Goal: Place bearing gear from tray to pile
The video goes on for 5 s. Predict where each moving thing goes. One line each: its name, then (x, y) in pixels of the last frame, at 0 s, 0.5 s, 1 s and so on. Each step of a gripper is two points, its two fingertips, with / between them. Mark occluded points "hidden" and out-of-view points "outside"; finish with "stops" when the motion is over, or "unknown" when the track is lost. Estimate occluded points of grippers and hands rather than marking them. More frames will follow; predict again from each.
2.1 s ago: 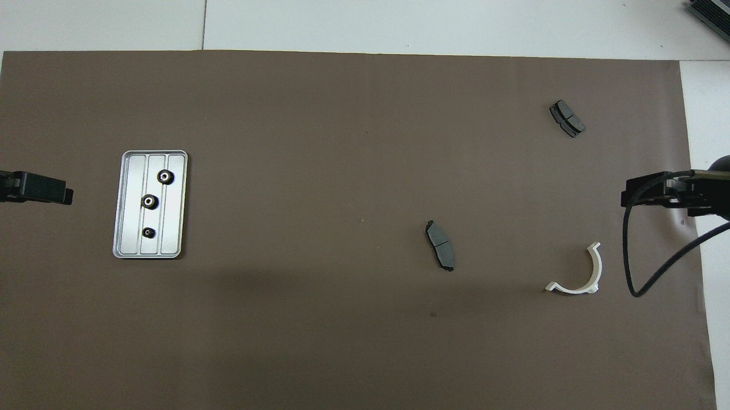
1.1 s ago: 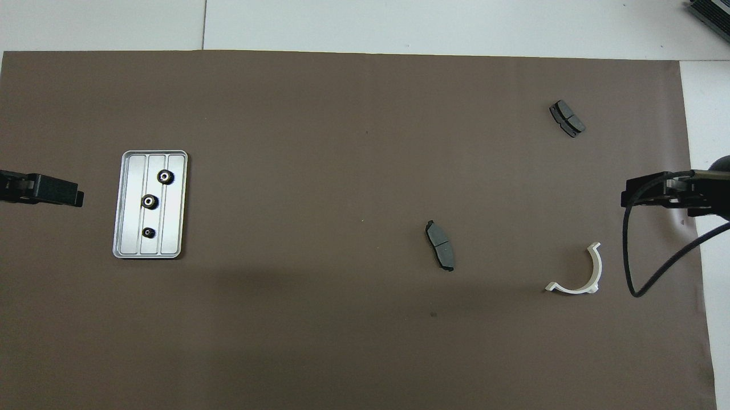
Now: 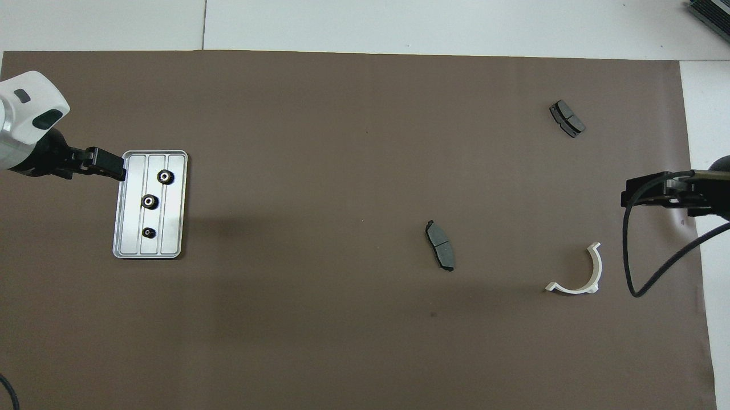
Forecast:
robot's left gripper: (119, 174)/(69, 172) (132, 171)/(85, 170) (151, 179)/(112, 177) (154, 194)/(120, 190) (156, 196)/(125, 193) (160, 196)/(129, 194) (160, 196)/(134, 194) (160, 195)/(138, 194) (160, 195)/(139, 194) stops

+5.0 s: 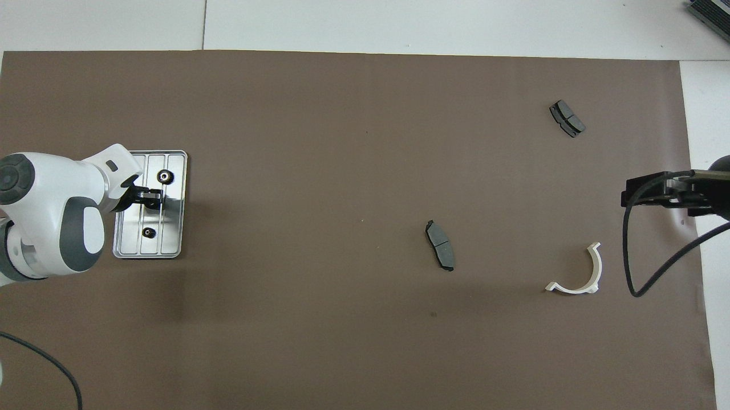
black bearing gear: (149, 202) (154, 192) (200, 181) (288, 200) (318, 208) (326, 211) stops
robot's left gripper: (159, 195)/(144, 194) (151, 179)/(136, 178) (233, 177)/(217, 180) (308, 195)/(293, 199) (331, 199)/(316, 203) (336, 191)/(297, 204) (236, 164)/(196, 173) (171, 160)/(129, 165) (174, 171)/(138, 179) (169, 170)/(137, 181) (174, 169)/(144, 182)
robot's right gripper: (687, 210)/(625, 201) (687, 210)/(625, 201) (687, 210)/(625, 201) (687, 210)/(625, 201) (687, 210)/(625, 201) (687, 210)/(625, 201) (687, 210)/(625, 201) (687, 210)/(625, 201) (688, 210)/(625, 201) (630, 207)/(568, 202) (498, 195)/(446, 192)

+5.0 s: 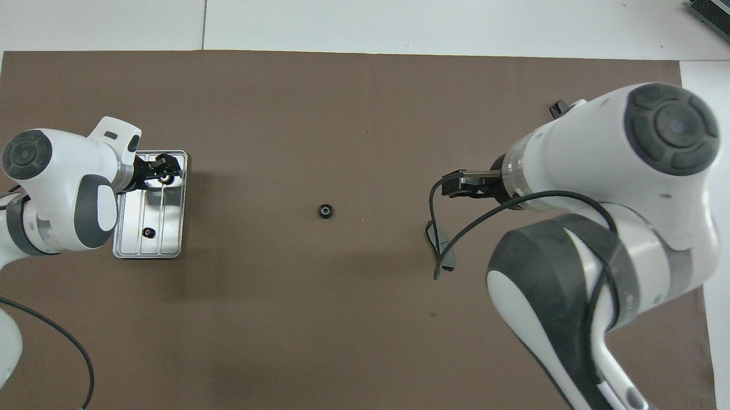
black bearing gear: (165, 177) (165, 177) (165, 177) (165, 177) (165, 177) (165, 177) (165, 176) (164, 173) (167, 162) (214, 164) (274, 177)
robot's left gripper: (174, 169)/(144, 182) (179, 169)/(151, 180) (177, 169)/(153, 180) (176, 170)/(153, 180) (175, 170)/(156, 178) (174, 171)/(157, 178) (173, 171)/(158, 177) (170, 169)/(156, 175) (183, 153)/(168, 159) (229, 159)/(215, 165) (284, 174)/(270, 180)
robot's right gripper: (492, 195)/(440, 192) (394, 203)/(348, 202) (360, 207)/(318, 207) (349, 208)/(309, 209) (349, 206)/(309, 208) (347, 210)/(313, 213) (344, 211)/(314, 213) (338, 211)/(321, 213) (337, 211)/(323, 213) (360, 198)/(345, 199) (465, 169)/(448, 171)

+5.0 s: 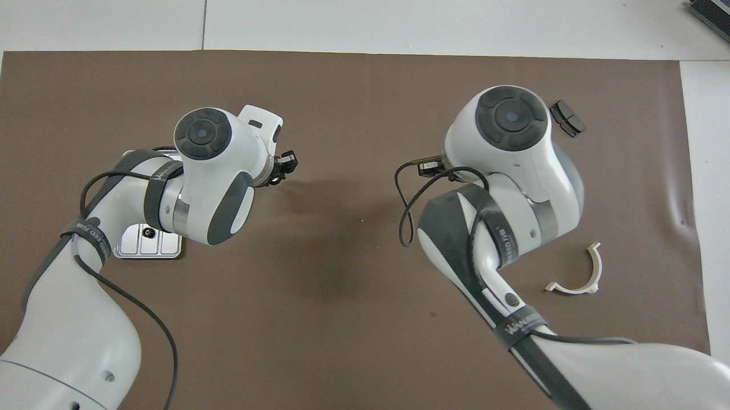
black bearing gear: (277, 178) (338, 189) (349, 194) (350, 198) (350, 198) (350, 198) (350, 198) hidden hidden hidden hidden
robot's left gripper: (287, 175)/(273, 181) (336, 190)/(321, 195) (354, 191)/(333, 199) (346, 186)/(310, 200) (251, 171)/(211, 178) (165, 183)/(125, 180) (144, 211)/(106, 205) (152, 229)/(116, 224) (161, 234)/(129, 231) stops
robot's right gripper: (470, 167)/(453, 169) (539, 163)/(523, 165) (548, 173)/(533, 176) (544, 176)/(530, 179) (556, 171)/(519, 178) (504, 169)/(463, 170) (417, 186)/(374, 185) (373, 195)/(333, 196) (372, 195)/(336, 197) (368, 199)/(343, 200) (362, 198)/(348, 199)

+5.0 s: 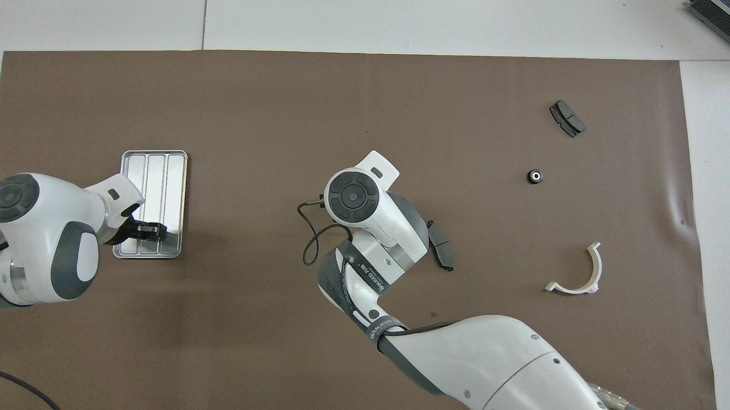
small black bearing gear: (148, 232) (148, 232) (148, 232) (148, 231) (147, 228) (152, 213) (248, 212) (285, 216) hidden hidden (358, 211)
robot's left gripper: (160, 232)/(134, 231) (158, 231)/(139, 231) (156, 231)/(143, 231) (153, 230)/(143, 230) (152, 225)/(141, 225) (167, 204)/(156, 205) (249, 210)/(238, 213) (322, 218)/(312, 222) (365, 205)/(344, 214) (337, 184)/(298, 199) (215, 174)/(170, 178)
robot's right gripper: (362, 198)/(348, 199) (379, 185)/(364, 185) (476, 169)/(460, 169) (532, 205)/(517, 206) (545, 229)/(530, 231) (558, 223)/(521, 227) (575, 188)/(531, 192) (591, 165)/(542, 168) (557, 160)/(507, 164) (512, 164)/(465, 165) (430, 180)/(386, 179)

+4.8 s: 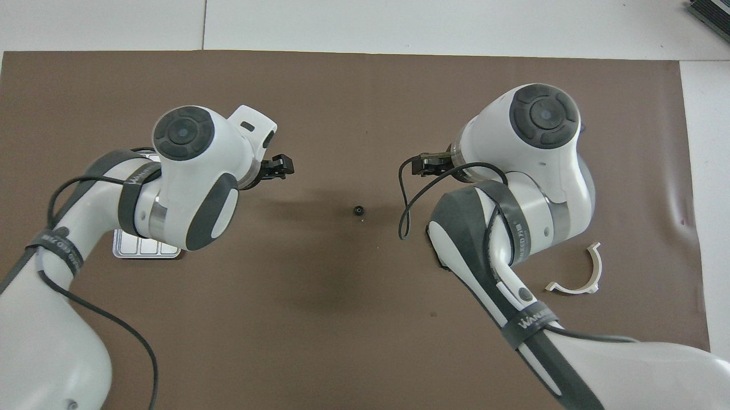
robot's left gripper: (270, 173)/(228, 182) (149, 176)/(103, 176) (74, 193)/(15, 193) (37, 223)/outside (67, 210)/(3, 207) (69, 206)/(6, 203) (71, 202)/(10, 200) (71, 170)/(11, 168) (69, 169)/(9, 168) (82, 162)/(22, 159) (89, 165)/(30, 162)
robot's right gripper: (463, 173)/(418, 173) (391, 196)/(349, 195) (379, 196)/(339, 198) (382, 206)/(349, 208) (375, 211)/(349, 213) (370, 212)/(351, 214) (365, 212)/(355, 213) (398, 192)/(387, 192) (487, 173)/(476, 173) (509, 182)/(499, 182) (509, 189)/(499, 189)

